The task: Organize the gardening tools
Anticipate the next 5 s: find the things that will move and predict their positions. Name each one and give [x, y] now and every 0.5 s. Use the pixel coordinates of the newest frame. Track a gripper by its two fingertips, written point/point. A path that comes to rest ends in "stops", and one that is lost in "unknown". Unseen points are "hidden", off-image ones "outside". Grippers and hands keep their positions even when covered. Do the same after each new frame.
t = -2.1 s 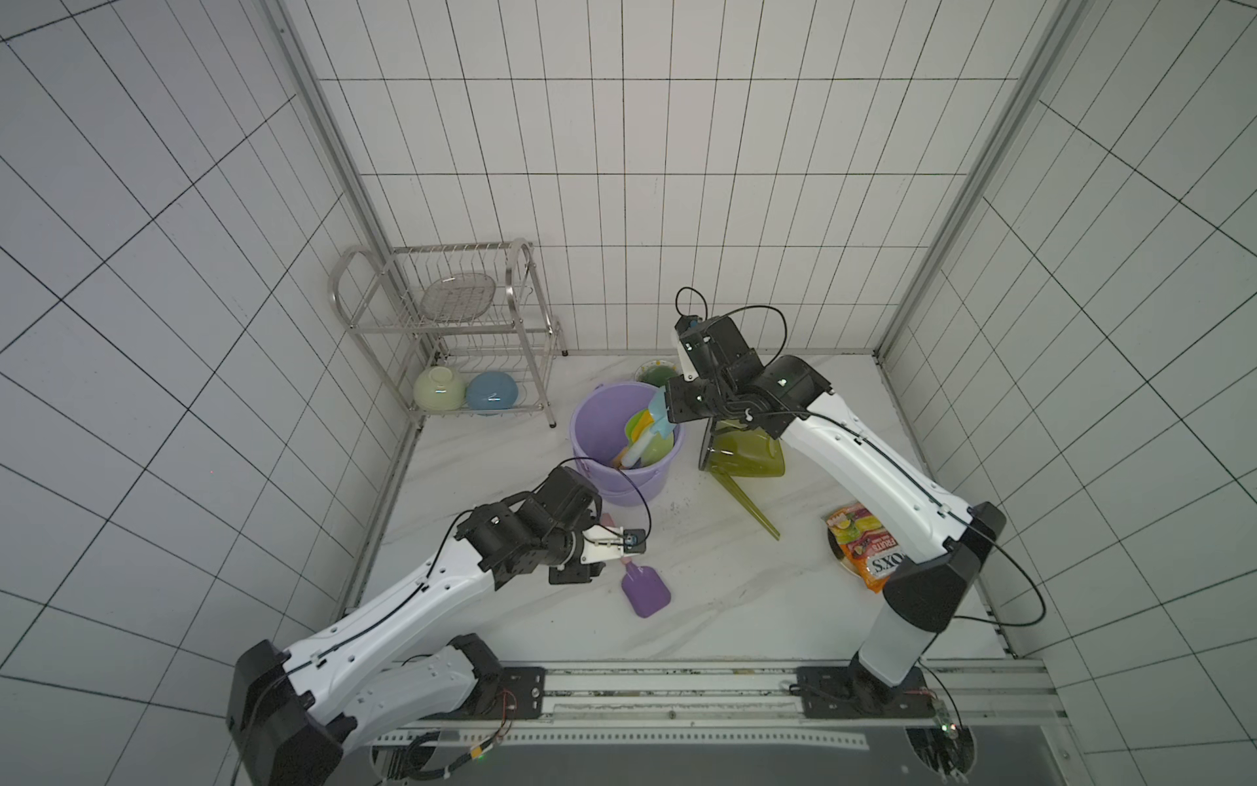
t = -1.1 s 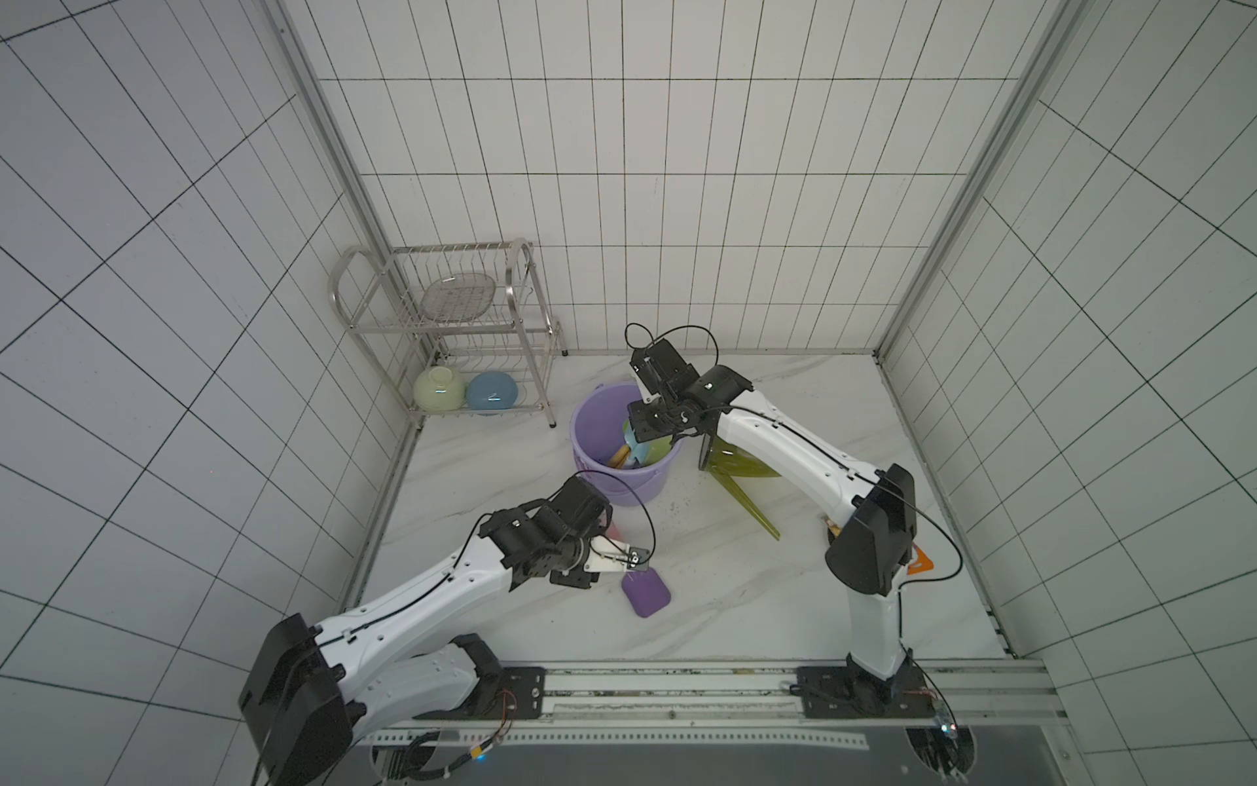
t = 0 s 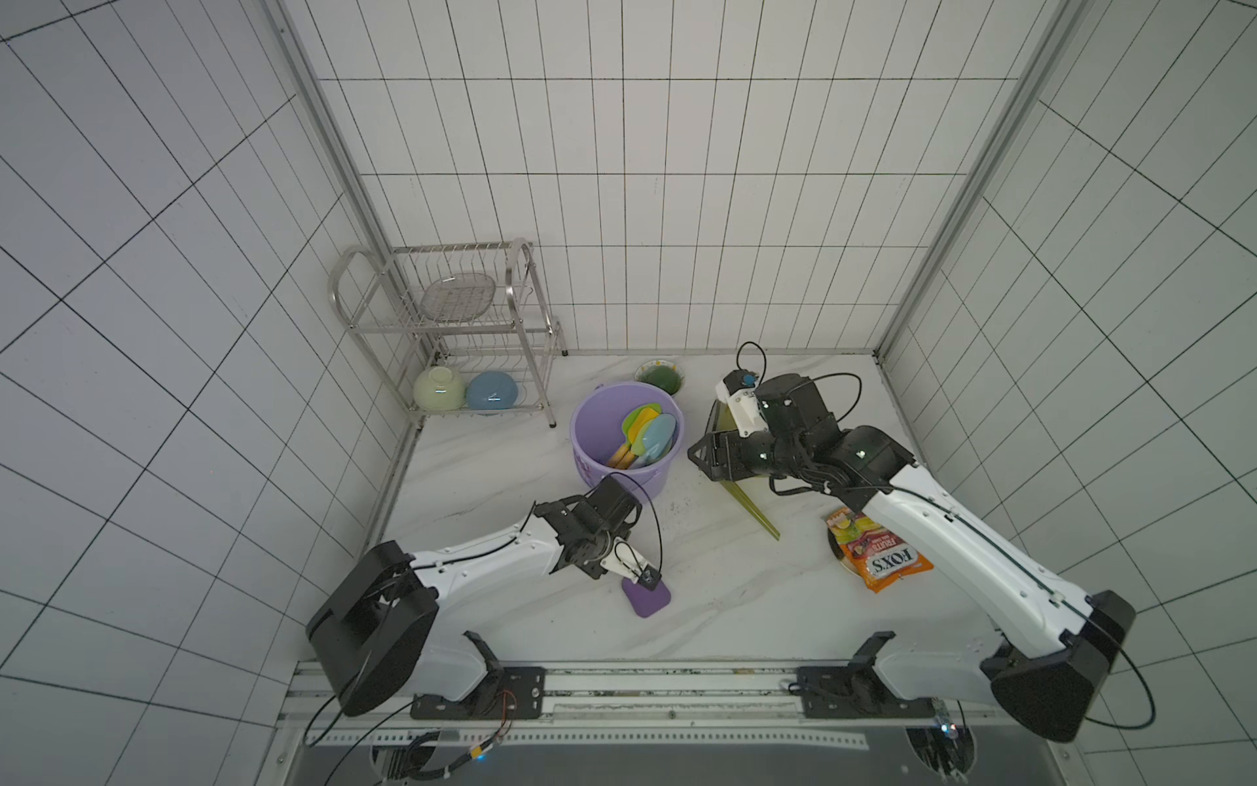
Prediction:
purple shovel with pink handle: [636, 574] [639, 573] [639, 571] [643, 543] [646, 507] [647, 481] [652, 469] [657, 457] [658, 443] [653, 426] [644, 431]
robot's left gripper: [618, 535]/[608, 553] [623, 543]/[612, 558] [615, 552]/[610, 559] [618, 540]/[615, 549] [614, 496]/[616, 506] [611, 494]/[614, 504] [610, 492]/[613, 502] [608, 479]/[617, 499] [608, 487]/[616, 511] [614, 517]/[619, 541] [613, 526]/[618, 550]
robot's right gripper: [689, 454]/[720, 448] [696, 471]/[724, 465] [697, 466]/[723, 461] [698, 465]/[723, 465] [693, 465]/[719, 469] [666, 466]/[684, 467] [664, 466]/[667, 466] [669, 458]/[670, 458] [699, 406]/[701, 406] [681, 390]/[683, 389] [654, 410]/[656, 410]

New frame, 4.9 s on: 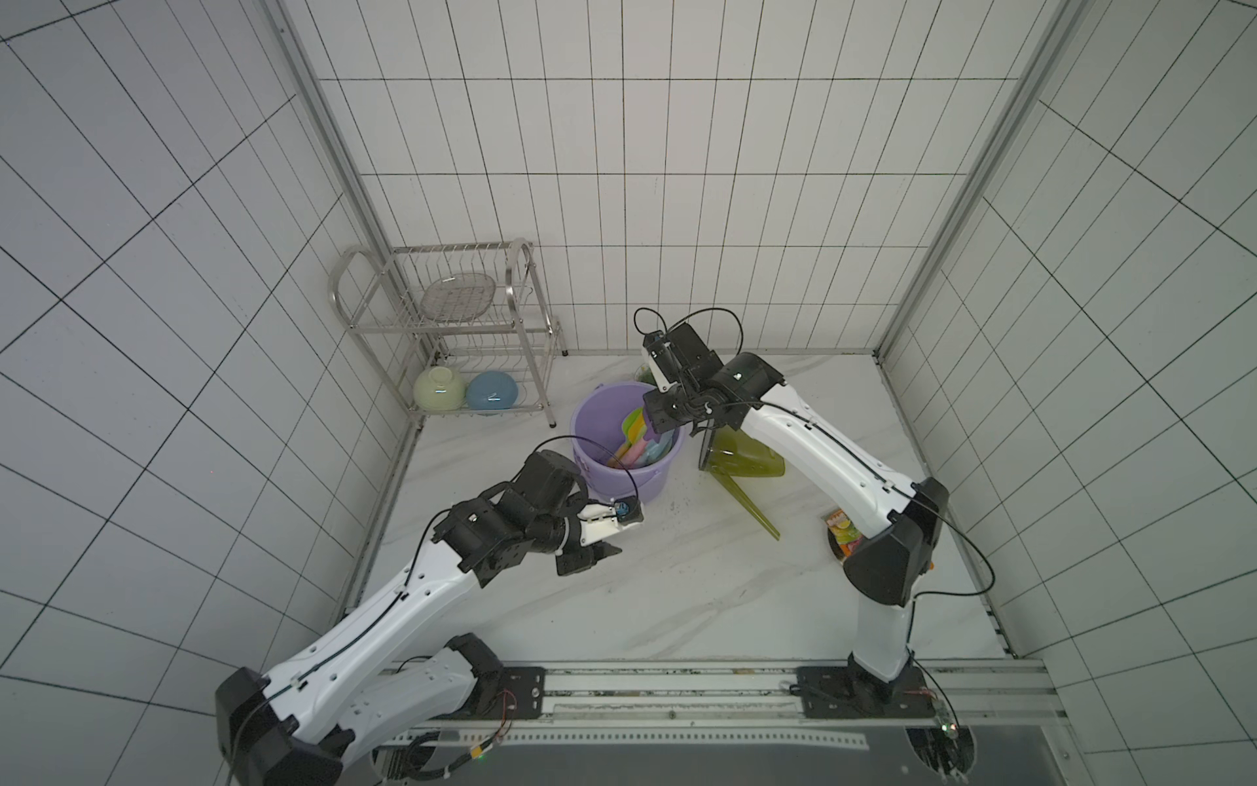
robot's right gripper: [659, 408]/[660, 408] [649, 415]/[650, 414] [648, 418]/[666, 412] [709, 441]/[732, 440] [765, 445]/[781, 455] [770, 474]/[781, 496] [758, 479]/[768, 514] [748, 494]/[756, 526] [734, 469]/[752, 496] [735, 486]/[773, 481] [738, 509]/[770, 486]

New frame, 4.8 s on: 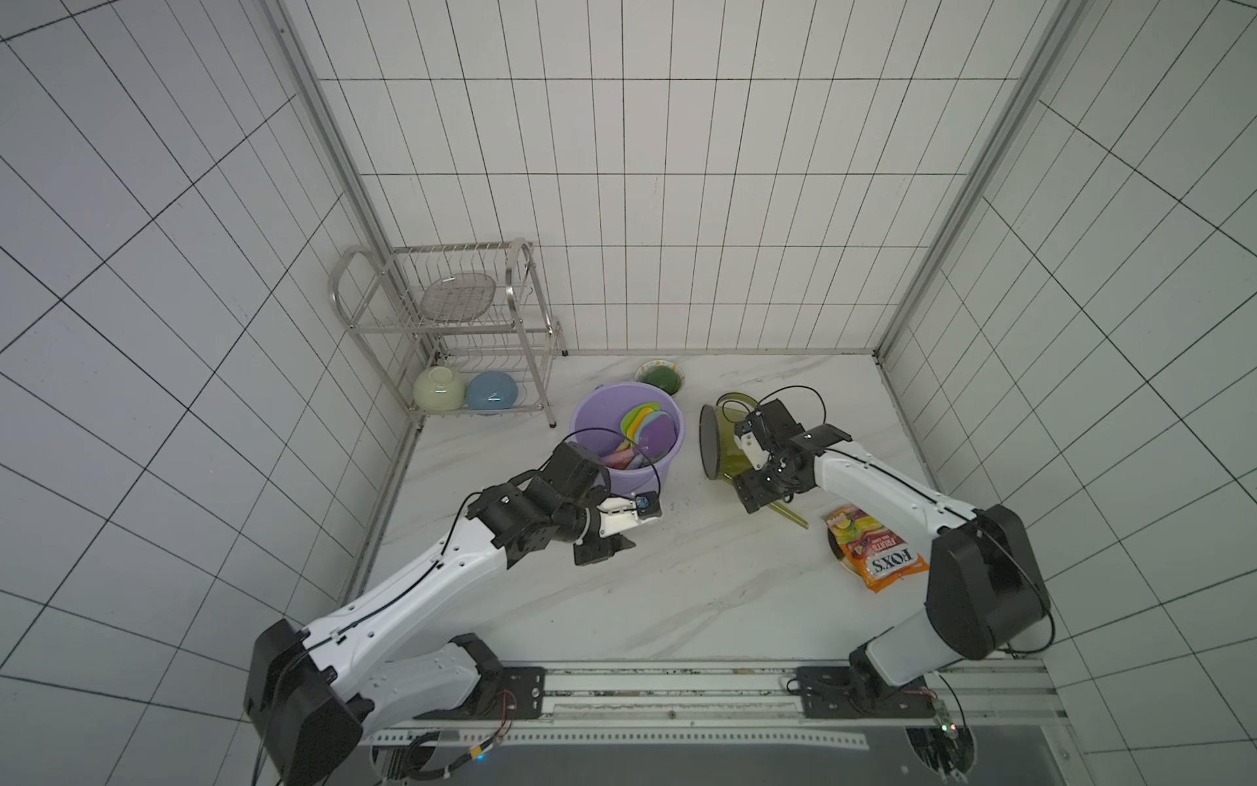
green watering can: [740, 446] [740, 446] [740, 448] [745, 446] [749, 430] [715, 401] [659, 434] [631, 456] [631, 460] [625, 458] [607, 442]
robot's left gripper: [628, 521]/[631, 544] [628, 521]/[632, 544] [628, 522]/[631, 545] [623, 514]/[627, 537] [612, 484]/[619, 506] [576, 410]/[595, 428] [558, 367]/[579, 380] [586, 387]/[605, 401] [592, 398]/[600, 402] [584, 394]/[591, 397] [562, 372]/[569, 375]
robot's right gripper: [742, 500]/[778, 482] [734, 507]/[761, 485] [733, 506]/[747, 492] [739, 501]/[747, 493] [748, 483]/[756, 475] [724, 460]/[732, 450] [695, 498]/[698, 488] [675, 512]/[678, 503] [677, 516]/[678, 507] [673, 518]/[675, 507] [663, 514]/[678, 488]

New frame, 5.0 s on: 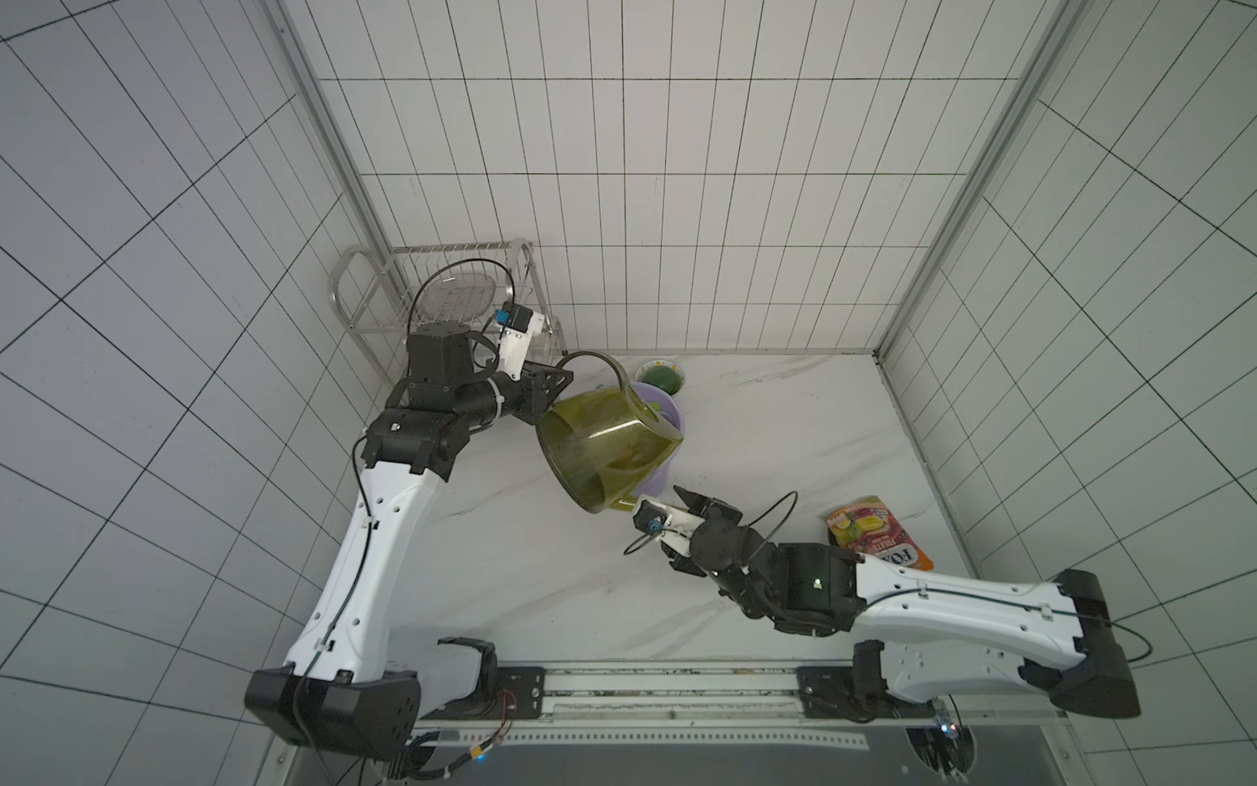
green watering can: [607, 442] [579, 417] [575, 424] [579, 463] [580, 482] [582, 484] [591, 486] [626, 489] [742, 432] [764, 434] [761, 450]
robot's left gripper: [562, 372]/[569, 375] [529, 352]/[534, 352] [529, 360]/[533, 361] [557, 384]/[560, 386] [567, 396]/[570, 399] [568, 397]/[571, 399] [568, 403]/[571, 406] [567, 397]/[588, 419] [579, 411]/[598, 440] [585, 431]/[603, 462] [586, 440]/[602, 472]
robot's right gripper: [663, 514]/[678, 488] [667, 511]/[699, 480] [688, 499]/[718, 474] [661, 450]/[687, 443] [625, 457]/[649, 452] [602, 461]/[621, 455] [611, 461]/[622, 457] [654, 462]/[664, 458] [772, 413]/[784, 410] [779, 406]/[788, 399] [770, 420]/[773, 411]

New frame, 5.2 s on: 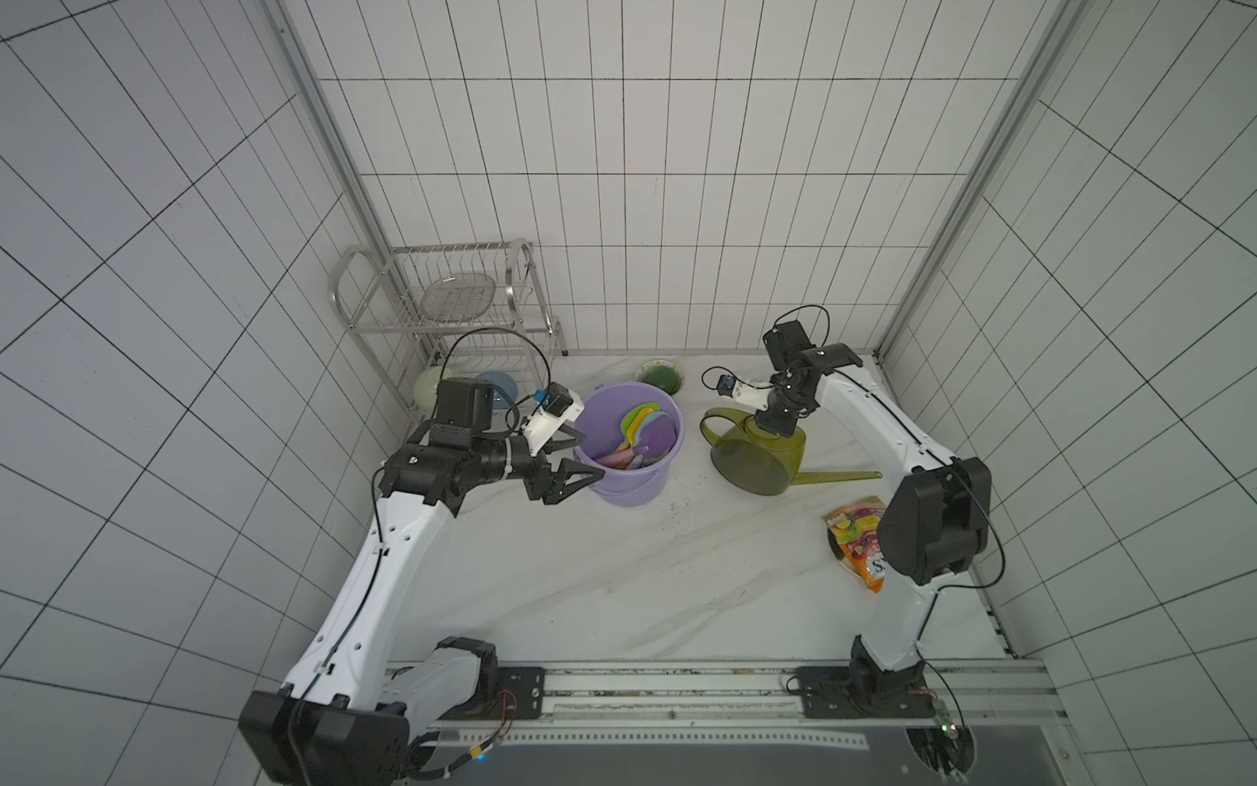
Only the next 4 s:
robot's left gripper: [585, 439]/[602, 472] [584, 442]/[600, 475] [583, 443]/[600, 476] [579, 437]/[598, 469] [547, 421]/[583, 450] [521, 423]/[564, 444] [490, 428]/[533, 437] [479, 447]/[522, 447] [482, 457]/[525, 452]
robot's right gripper: [761, 427]/[764, 417] [744, 431]/[747, 421] [736, 450]/[746, 407] [758, 411]/[784, 371] [825, 389]/[871, 391] [836, 429]/[878, 444] [836, 436]/[877, 452] [826, 446]/[868, 457] [819, 454]/[864, 461]

